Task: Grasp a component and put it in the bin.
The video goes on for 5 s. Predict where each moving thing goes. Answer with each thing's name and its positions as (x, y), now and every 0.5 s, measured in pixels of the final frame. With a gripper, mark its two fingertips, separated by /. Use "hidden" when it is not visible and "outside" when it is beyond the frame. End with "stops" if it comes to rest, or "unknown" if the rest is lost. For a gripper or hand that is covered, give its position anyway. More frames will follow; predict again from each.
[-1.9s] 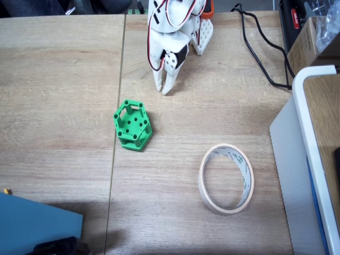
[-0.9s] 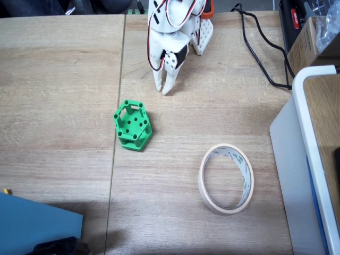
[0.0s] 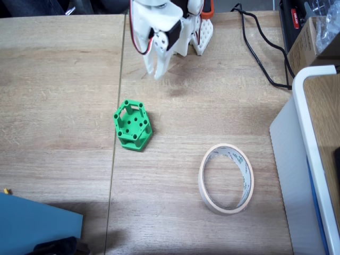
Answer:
green hexagonal component: (133, 125) (133, 125) (133, 125) (133, 125) (133, 125) (133, 125) (133, 125) (134, 126) (134, 128) (135, 128) (183, 137)
gripper: (154, 83)/(156, 84) (132, 95)/(137, 98) (113, 83)/(122, 91) (118, 79)/(126, 87) (104, 97)/(113, 104) (113, 103)/(120, 109) (119, 106)/(126, 111) (117, 117)/(121, 120) (119, 118)/(120, 119) (122, 120)/(124, 122) (173, 124)/(175, 125)

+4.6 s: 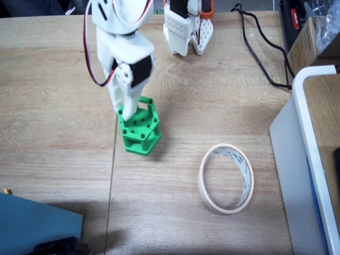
green hexagonal component: (140, 125) (194, 140) (212, 155) (225, 166) (230, 179) (230, 185) (226, 184) stops
gripper: (128, 119)/(130, 120) (179, 128)/(181, 129) (198, 136)/(199, 137) (212, 137)/(214, 138) (216, 153)/(218, 154) (216, 153)/(218, 155) (216, 154)/(224, 158) (213, 140)/(220, 145) (216, 132)/(225, 135) (184, 105)/(193, 107) (166, 86)/(174, 87)

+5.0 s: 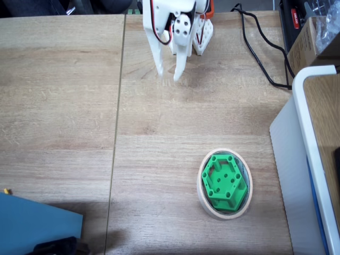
gripper: (166, 86)/(174, 87) (148, 102)/(156, 105) (143, 101)/(150, 104) (142, 87)/(148, 91) (148, 84)/(152, 87) stops

